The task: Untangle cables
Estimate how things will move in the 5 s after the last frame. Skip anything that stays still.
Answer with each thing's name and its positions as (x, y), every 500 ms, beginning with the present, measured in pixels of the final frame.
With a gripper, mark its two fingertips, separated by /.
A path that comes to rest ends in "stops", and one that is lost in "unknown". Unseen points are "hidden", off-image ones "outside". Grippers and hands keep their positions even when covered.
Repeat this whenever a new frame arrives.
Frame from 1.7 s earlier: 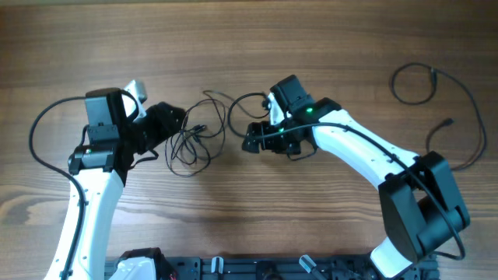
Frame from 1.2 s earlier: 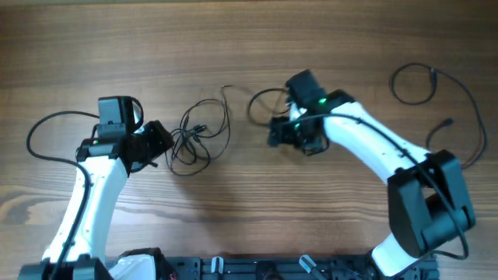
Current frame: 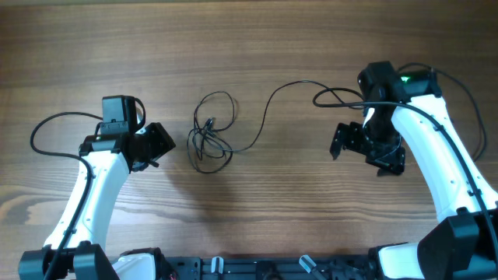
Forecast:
long black USB cable: (255, 126) (258, 136) (260, 143) (265, 143) (265, 143) (266, 143) (269, 140) (278, 135) stops
thin black cable: (211, 136) (211, 136) (211, 136) (211, 136) (211, 135) (213, 132) (218, 127) (228, 121) (227, 123) (225, 135) (228, 141)
robot's left gripper: (154, 152)/(171, 140) (154, 152)/(171, 140) (154, 152)/(171, 140) (155, 149)/(174, 136) (180, 142)/(196, 131) (200, 137)/(200, 137) (226, 67)/(227, 67) (226, 69)/(226, 69) (222, 73)/(222, 73) (158, 108)/(176, 101) (203, 133)/(219, 129)
robot's right gripper: (337, 160)/(378, 175) (326, 204)/(369, 215) (310, 208)/(351, 216) (277, 125)/(314, 126) (275, 130)/(313, 136) (276, 131)/(314, 137) (273, 131)/(310, 136) (263, 121)/(298, 132) (260, 119)/(293, 136) (280, 134)/(316, 148) (285, 134)/(322, 147)

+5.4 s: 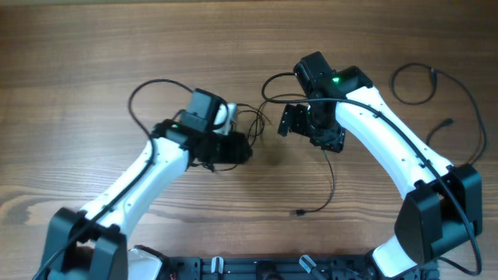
long black USB cable: (279, 137) (277, 138) (277, 138) (276, 138) (280, 138) (277, 139) (264, 141) (265, 143) (264, 141) (264, 144) (265, 146)
thin black cable: (228, 141) (230, 147) (229, 147) (228, 146) (233, 139) (224, 127) (187, 126) (139, 134) (120, 139) (175, 135) (202, 135)
robot's left gripper: (233, 153)/(252, 154) (241, 155)/(257, 158) (247, 156)/(262, 160) (251, 158)/(264, 162) (257, 162)/(258, 162) (225, 99)/(225, 99) (160, 86)/(160, 86) (76, 95)/(76, 95) (45, 111)/(45, 111) (188, 92)/(188, 92) (216, 118)/(216, 118)
robot's right gripper: (285, 134)/(322, 147) (285, 134)/(322, 147) (286, 136)/(323, 148) (315, 127)/(350, 143) (316, 124)/(353, 135) (309, 135)/(331, 141) (328, 152)/(328, 152) (372, 159)/(373, 160) (381, 156)/(381, 156) (338, 139)/(342, 141) (335, 136)/(350, 143)

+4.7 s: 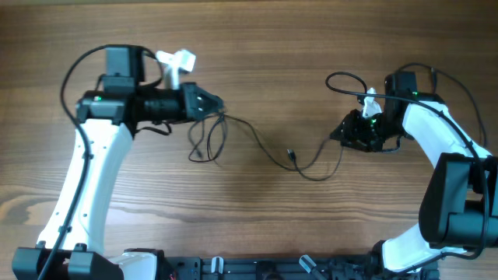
long black USB cable: (265, 148) (265, 145) (265, 143) (263, 140) (268, 136) (331, 82) (379, 83) (426, 85) (455, 89) (456, 98) (456, 107)
thin black cable: (206, 134) (199, 136) (191, 139) (184, 140) (184, 141) (212, 117) (194, 122) (176, 127) (168, 130) (174, 131) (181, 132)
robot's left gripper: (222, 103)/(222, 103) (208, 120)/(208, 120) (191, 119)/(191, 119) (163, 116)/(163, 116) (159, 120)/(160, 120) (154, 122)/(155, 122) (136, 127)/(136, 127) (120, 130)/(120, 130) (185, 113)/(185, 113) (189, 114)/(189, 114) (189, 116)/(189, 116)
robot's right gripper: (331, 137)/(342, 143) (332, 130)/(354, 137) (282, 145)/(309, 136) (262, 155)/(278, 146) (300, 146)/(300, 146) (422, 27)/(423, 27) outside outside (493, 38)/(493, 38) (486, 57)/(487, 57) outside

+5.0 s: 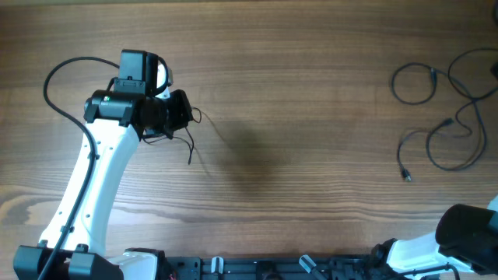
long black USB cable: (456, 107) (449, 93) (453, 91) (458, 89) (456, 82) (455, 74) stops
thin black cable: (181, 132) (181, 132) (181, 132) (181, 132) (202, 119) (225, 104) (304, 132) (315, 140) (314, 141) (310, 140) (306, 139)
robot's left gripper: (189, 116)/(189, 116) (189, 116)/(189, 116) (189, 116)/(189, 116) (189, 117)/(189, 117) (189, 118)/(189, 118) (240, 78)/(240, 78) (254, 113)/(266, 113) (192, 122)/(215, 117) (186, 122)/(211, 117) stops
robot's right gripper: outside (492, 41)/(493, 41) outside outside (467, 55)/(496, 87) (440, 83)/(472, 114) (408, 82)/(446, 104) (361, 106)/(401, 118) (366, 127)/(401, 153) (346, 158)/(369, 182) (343, 171)/(343, 171)

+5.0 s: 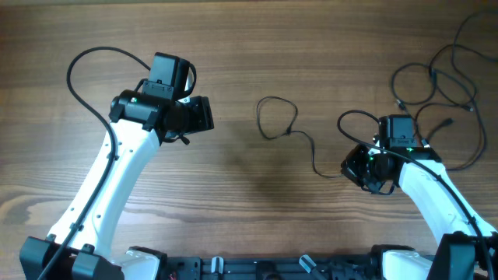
thin black cable: (306, 139) (313, 109) (420, 54) (435, 77) (436, 103) (443, 111) stops
robot's left gripper: (186, 122)/(210, 117) (186, 122)/(210, 117) (186, 122)/(210, 118) (186, 124)/(209, 120) (185, 125)/(211, 119) (201, 82)/(235, 77) (170, 139)/(208, 132) (151, 147)/(190, 136) (139, 163)/(179, 157) (140, 182)/(180, 175) (140, 182)/(180, 175)
robot's right gripper: (343, 171)/(343, 171) (365, 83)/(365, 84) outside outside (435, 53)/(471, 76) (372, 66)/(405, 80) (343, 110)/(382, 116) (352, 124)/(393, 131) (372, 138)/(418, 142) (372, 138)/(418, 142) (385, 130)/(434, 131)

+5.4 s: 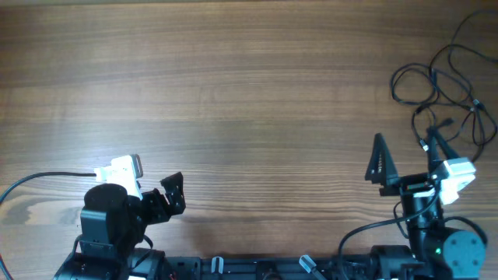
robot's left gripper: (140, 182)/(180, 175) (140, 182)/(180, 175) (140, 182)/(180, 175) (140, 182)/(180, 175) (140, 182)/(180, 175) (140, 182)/(180, 175) (139, 166)/(178, 160) (131, 141)/(170, 142) (123, 139)/(163, 139) (134, 150)/(172, 147) (134, 150)/(172, 147)
robot's right gripper: (379, 133)/(428, 127) (370, 139)/(417, 130) (361, 142)/(402, 142) stops

